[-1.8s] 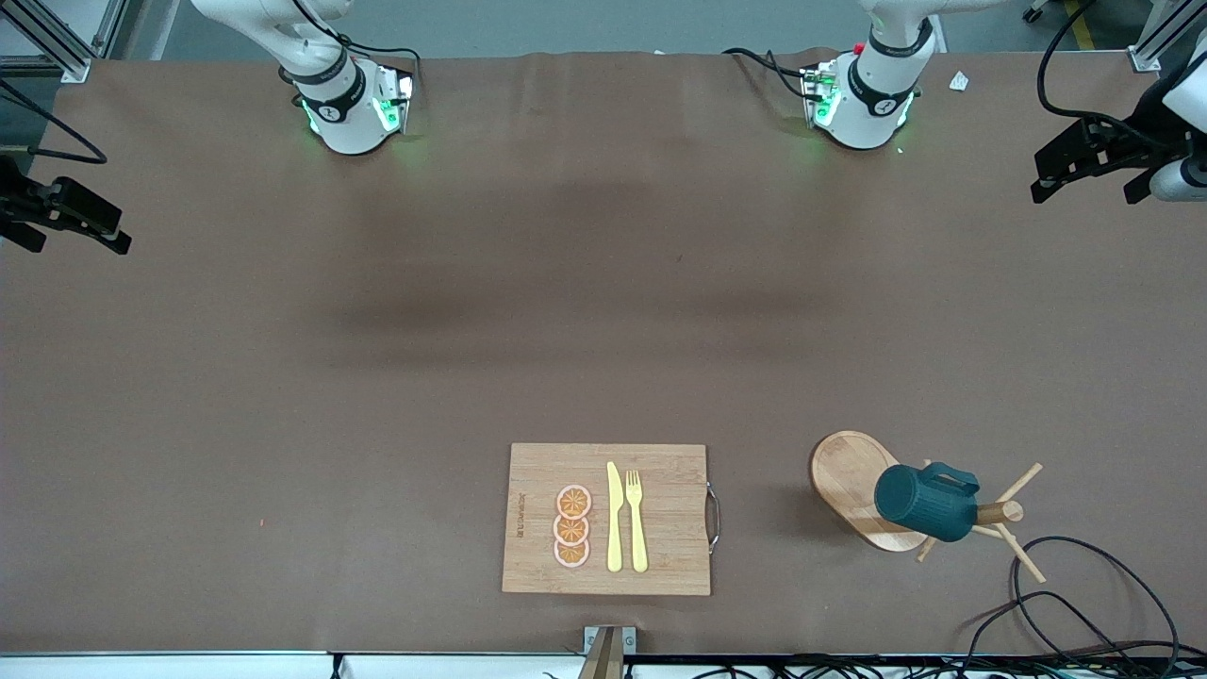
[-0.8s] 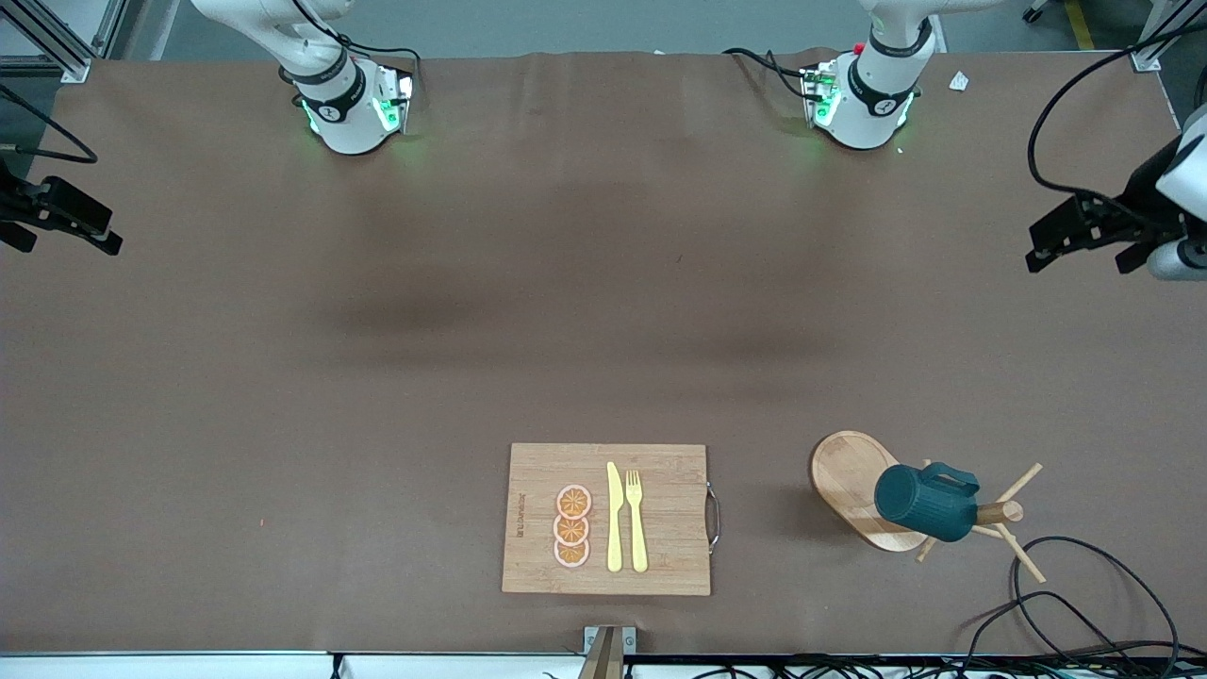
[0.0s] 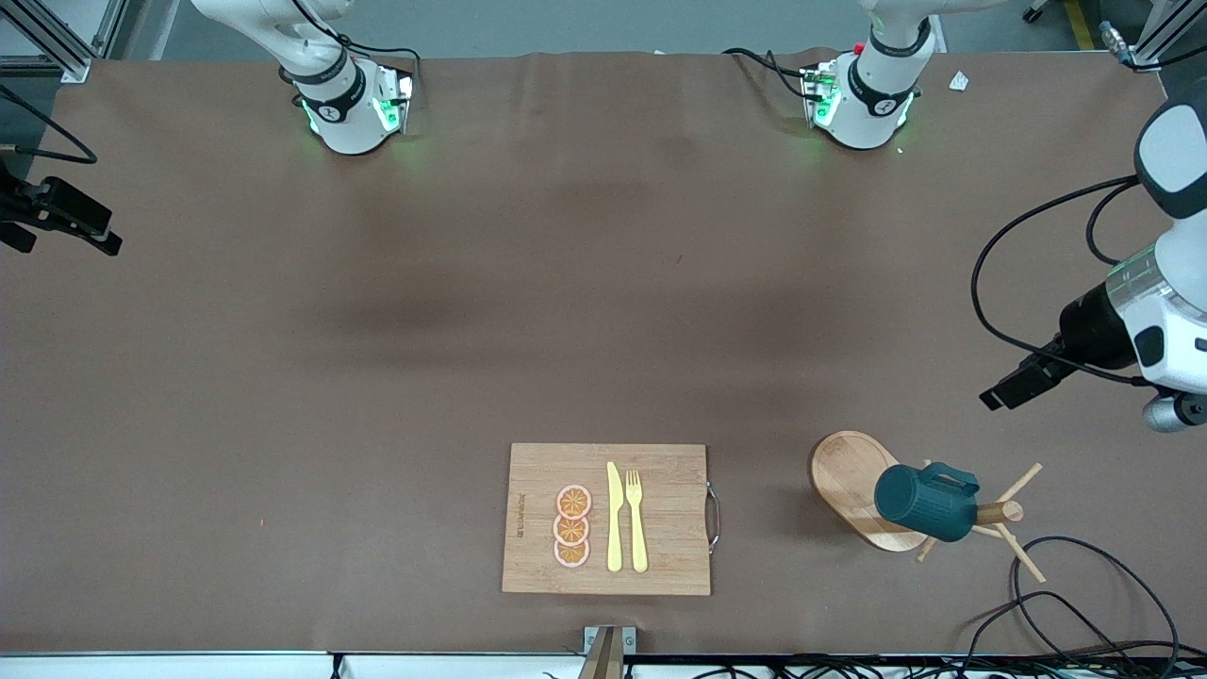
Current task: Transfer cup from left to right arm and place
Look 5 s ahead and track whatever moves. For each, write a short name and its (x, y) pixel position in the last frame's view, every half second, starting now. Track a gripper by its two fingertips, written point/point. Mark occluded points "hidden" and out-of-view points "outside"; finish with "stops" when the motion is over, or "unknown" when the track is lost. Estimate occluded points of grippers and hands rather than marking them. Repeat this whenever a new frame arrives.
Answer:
dark teal mug: (926, 500) (926, 500) (926, 500) (926, 500) (926, 500) (926, 500) (926, 500) (926, 500) (925, 499) (917, 490) (862, 462)
robot's left gripper: (988, 402)/(1032, 365) (978, 450)/(993, 397) (968, 497)/(964, 438) (957, 518)/(942, 459) (949, 521)/(931, 462) (942, 525)/(923, 466) (933, 528)/(914, 470) (928, 526)/(911, 475) (928, 527)/(912, 477) (920, 518)/(907, 467) (858, 487)/(859, 438)

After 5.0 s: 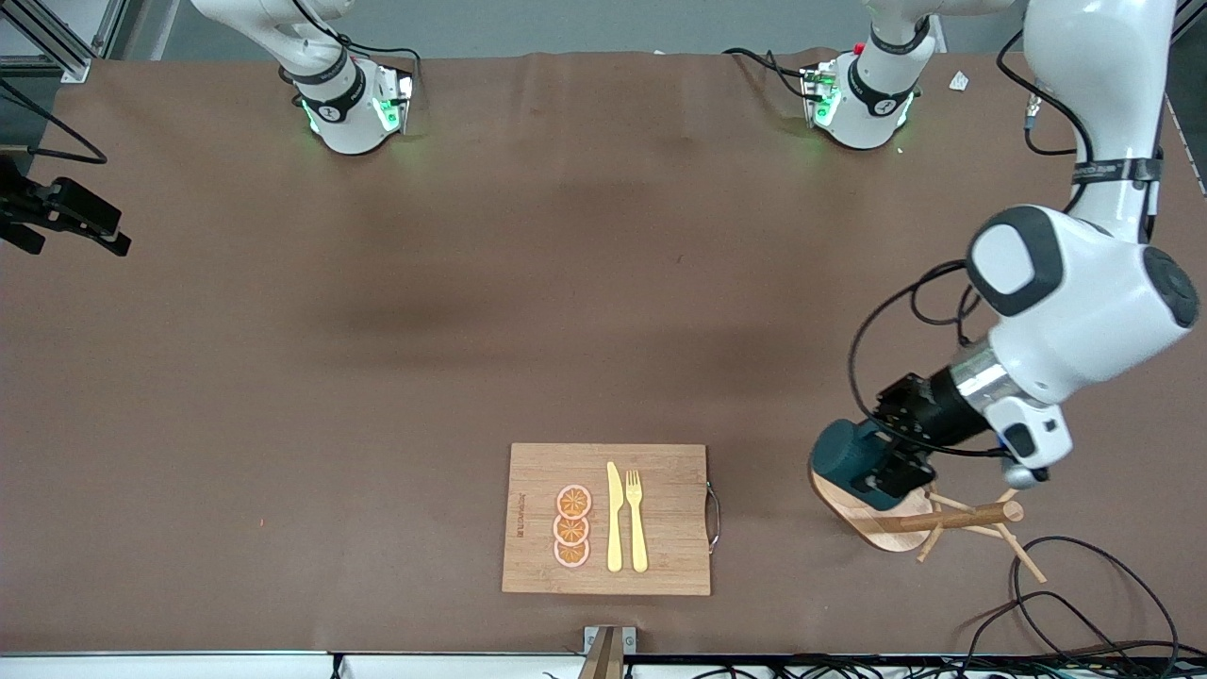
dark teal mug: (862, 462) (735, 420) (624, 374) (569, 335) (562, 311) stops
robot's left gripper: (857, 486)/(858, 437) (714, 437)/(730, 392) (594, 392)/(615, 352) (548, 343)/(574, 311) (536, 311)/(570, 289) (541, 324)/(580, 309) (537, 331)/(578, 320) (540, 332)/(581, 322) (536, 296)/(580, 282) (525, 245)/(569, 225) (522, 229)/(569, 203)
robot's right gripper: (43, 247)/(123, 248) (43, 247)/(123, 248) (43, 247)/(123, 249) (43, 247)/(123, 249) (43, 247)/(123, 249) (43, 247)/(123, 249) (42, 247)/(122, 249) (45, 250)/(125, 252) (42, 249)/(122, 252) (49, 255)/(127, 257) (169, 276)/(240, 276)

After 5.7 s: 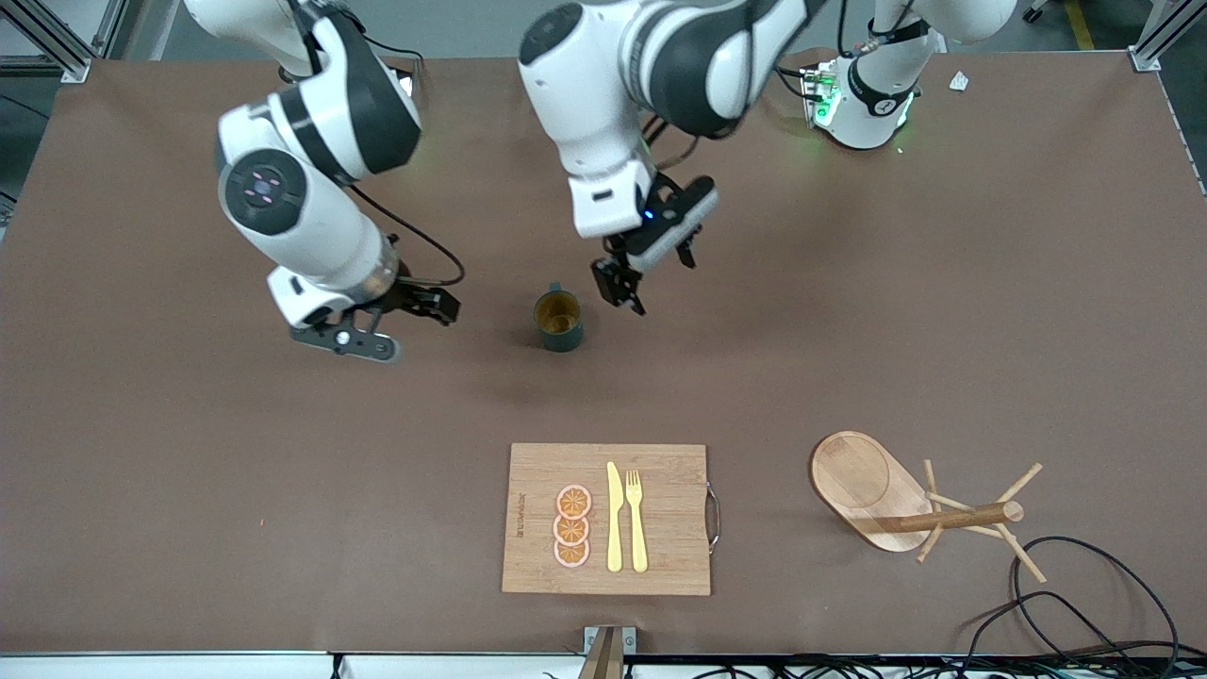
dark teal mug: (558, 319) (558, 319) (558, 319) (558, 319) (536, 326) (433, 360) (330, 394) (296, 401) (281, 400) stops
robot's left gripper: (641, 311)/(687, 268) (725, 350)/(776, 307) (807, 362)/(865, 321) (926, 343)/(997, 316) (1019, 288)/(1099, 275) (1053, 245)/(1137, 242) (1032, 231)/(1116, 231) (1037, 228)/(1122, 228) (1039, 226)/(1125, 226) (1044, 217)/(1131, 218) (1008, 213)/(1092, 217)
robot's right gripper: (385, 306)/(445, 318) (476, 323)/(530, 331) (502, 321)/(552, 326) (511, 316)/(553, 319) (531, 320)/(537, 320) (473, 355)/(475, 355) (304, 406)/(306, 406) (239, 413)/(241, 413) (247, 417)/(249, 416) (239, 430)/(259, 412) (185, 446)/(237, 412)

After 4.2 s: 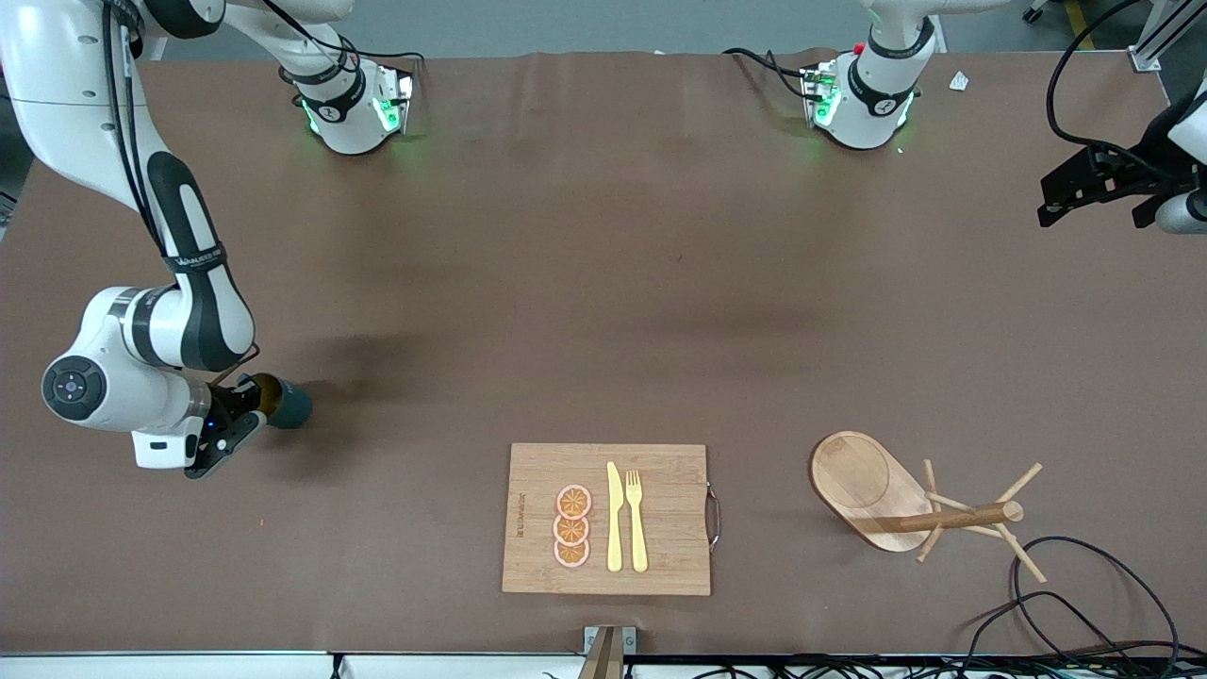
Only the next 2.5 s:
robot's left gripper: (1042, 221)/(1129, 222) (1039, 216)/(1126, 217) (1004, 209)/(1088, 213) (1002, 203)/(1088, 208) (1005, 207)/(1091, 212) (1009, 209)/(1095, 214)
robot's right gripper: (249, 418)/(252, 416) (223, 444)/(257, 414) (154, 420)/(214, 393) (56, 317)/(130, 304) (10, 247)/(91, 237) (17, 246)/(98, 243)

